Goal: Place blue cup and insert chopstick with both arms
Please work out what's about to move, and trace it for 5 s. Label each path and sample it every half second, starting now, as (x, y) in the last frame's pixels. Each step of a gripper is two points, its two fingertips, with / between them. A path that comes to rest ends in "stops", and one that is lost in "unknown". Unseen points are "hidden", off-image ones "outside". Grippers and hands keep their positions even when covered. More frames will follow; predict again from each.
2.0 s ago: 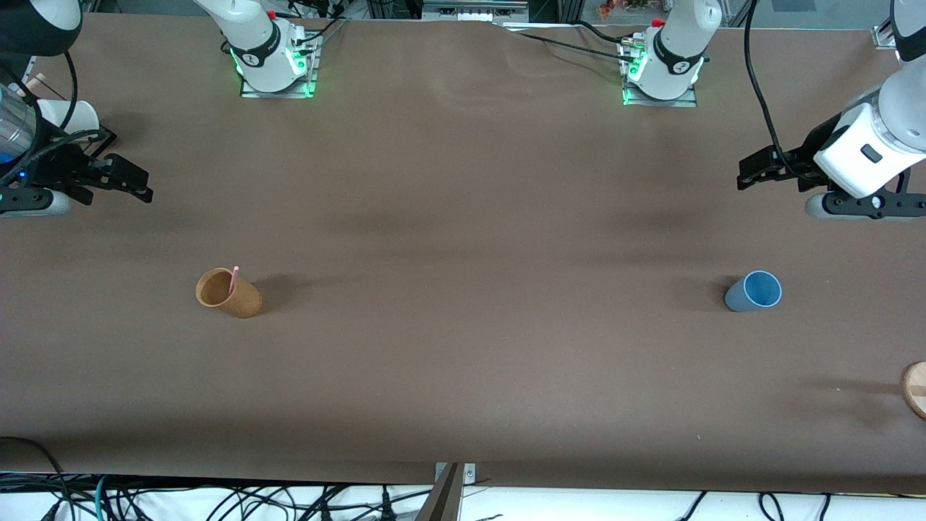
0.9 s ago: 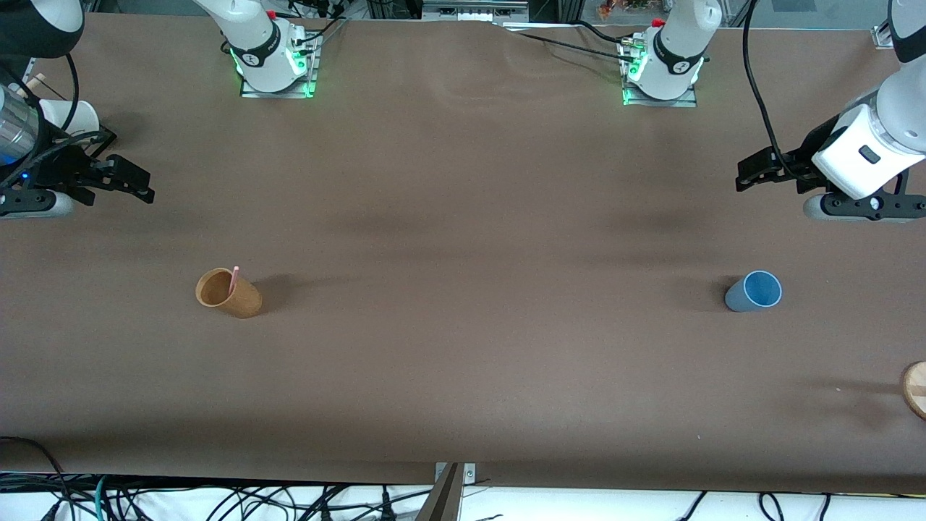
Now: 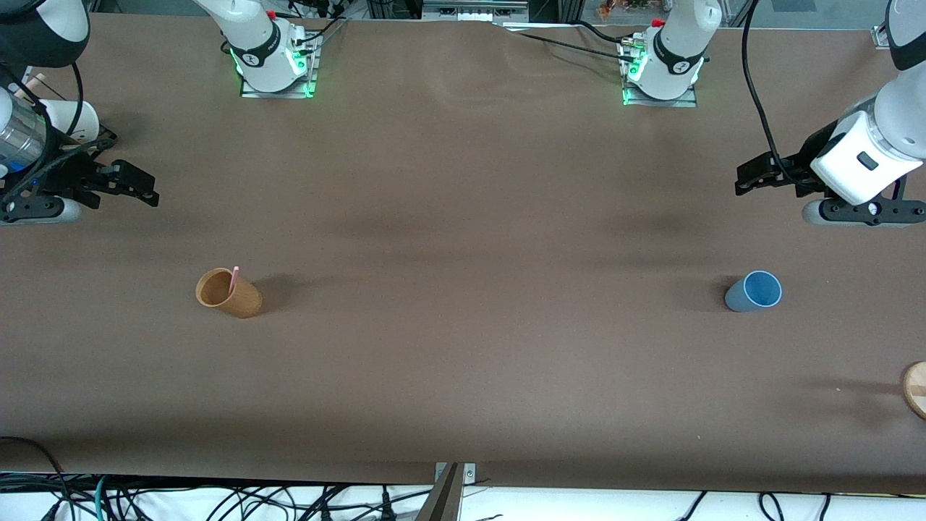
blue cup: (752, 291) (752, 291) (752, 291) (752, 291) (752, 291) (752, 291) (751, 286) (748, 279) (674, 280) (555, 265) hidden
robot's left gripper: (739, 189)/(795, 191) (751, 213)/(805, 216) (786, 256)/(834, 264) (775, 282)/(819, 288) (771, 286)/(813, 295) (758, 283)/(797, 293) (766, 285)/(788, 291) (772, 283)/(775, 283) (701, 283)/(703, 283) (573, 265)/(576, 265) (482, 259)/(485, 259)
robot's right gripper: (100, 204)/(154, 202) (106, 208)/(159, 206) (109, 211)/(161, 209) (116, 208)/(163, 218) (174, 234)/(195, 269) (208, 250)/(212, 289) (224, 253)/(228, 284) (230, 261)/(233, 283) (234, 268)/(235, 278) stops

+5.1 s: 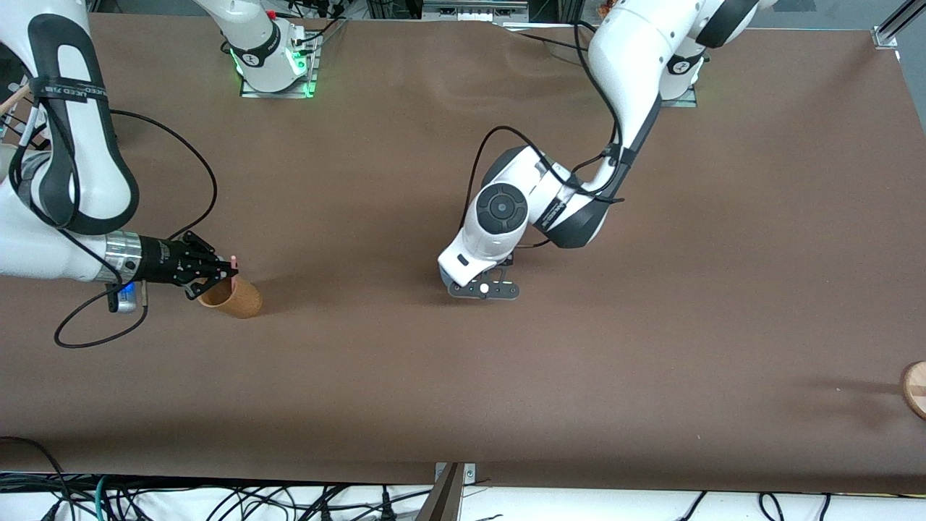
pink chopstick: (233, 281) (224, 275) (232, 258) (239, 241) (268, 232) (336, 237) (404, 243) (445, 249) (447, 257) (456, 261) (462, 262)
robot's left gripper: (474, 265)/(476, 265) (465, 274)/(467, 274) (451, 276)/(477, 273) (454, 268)/(496, 262) (557, 264)/(607, 259) (652, 254)/(704, 255) (704, 250)/(757, 254) (793, 212)/(853, 216) (778, 173)/(836, 178) stops
robot's right gripper: (235, 268)/(235, 271) (223, 260)/(224, 263) (203, 240)/(204, 244) (201, 222)/(202, 225) (267, 211)/(268, 215) (385, 225)/(387, 229) (437, 225)/(438, 229) (445, 234)/(447, 237) (424, 232)/(436, 250) (382, 237)/(411, 265) (269, 262)/(314, 269)

